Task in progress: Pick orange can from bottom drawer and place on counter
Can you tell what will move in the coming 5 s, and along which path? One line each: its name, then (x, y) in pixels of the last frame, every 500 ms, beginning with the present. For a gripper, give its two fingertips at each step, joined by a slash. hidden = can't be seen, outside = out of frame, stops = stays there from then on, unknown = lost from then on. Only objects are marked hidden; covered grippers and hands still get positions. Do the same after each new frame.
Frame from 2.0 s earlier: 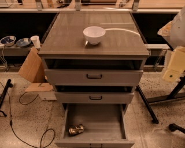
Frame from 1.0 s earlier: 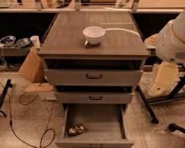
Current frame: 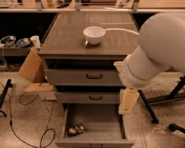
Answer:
robot gripper: (123, 114)/(114, 64) (106, 118)/(98, 73) (94, 123)/(85, 82) (92, 125)/(76, 89) (91, 121)/(69, 93) (90, 121)/(67, 93) (88, 120)/(62, 94) (83, 115)/(56, 98) (82, 117)/(57, 102) (80, 119)/(57, 106) (79, 123)/(57, 110)

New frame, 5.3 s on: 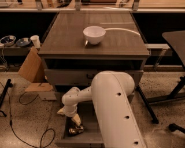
robot gripper: (79, 125)/(58, 113) (82, 133)/(61, 119) (85, 138)/(65, 123) (87, 141)/(68, 125) (88, 139)/(69, 124) (87, 135)/(68, 121) (81, 131)/(63, 117) (74, 127)/(56, 113) (71, 124)/(54, 110) (71, 125)/(55, 111) (72, 126)/(55, 112)

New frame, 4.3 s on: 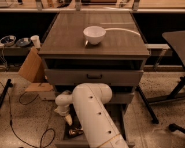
robot gripper: (71, 125)/(54, 111) (71, 126)/(55, 111) (74, 127)/(58, 114) (77, 130)/(62, 116) (80, 133)/(65, 119) (82, 136)/(66, 121) (83, 137)/(69, 123) (83, 135)/(73, 125) (82, 134)/(75, 127) (83, 134)/(77, 127) (84, 134)/(78, 126)

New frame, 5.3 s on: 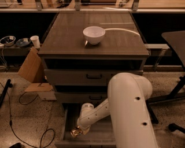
orange can: (77, 132) (75, 131) (74, 127) (73, 118) (73, 114) (78, 107) (83, 93) (79, 81) (77, 75) (75, 70) (74, 63)
robot gripper: (85, 134)/(78, 126) (84, 133)/(76, 124) (84, 129)/(75, 120) (83, 121)/(74, 111) (84, 118)/(75, 108) (89, 111)/(80, 100) (93, 97)/(84, 86) (91, 85)/(81, 73) (88, 78)/(78, 67) (87, 73)/(77, 62) (87, 67)/(76, 55)

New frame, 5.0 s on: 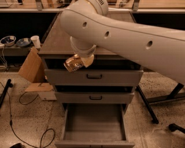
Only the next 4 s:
orange can: (74, 63) (69, 57) (64, 52) (60, 46) (56, 42) (54, 42) (51, 41) (52, 42) (56, 42)
robot gripper: (87, 67)/(76, 55) (82, 61)/(70, 48) (76, 56)/(65, 43) (71, 50)/(61, 38) (68, 46)/(58, 34) (65, 46)/(55, 34) (63, 45)/(53, 34) (64, 46)/(51, 31) (70, 51)/(46, 23)

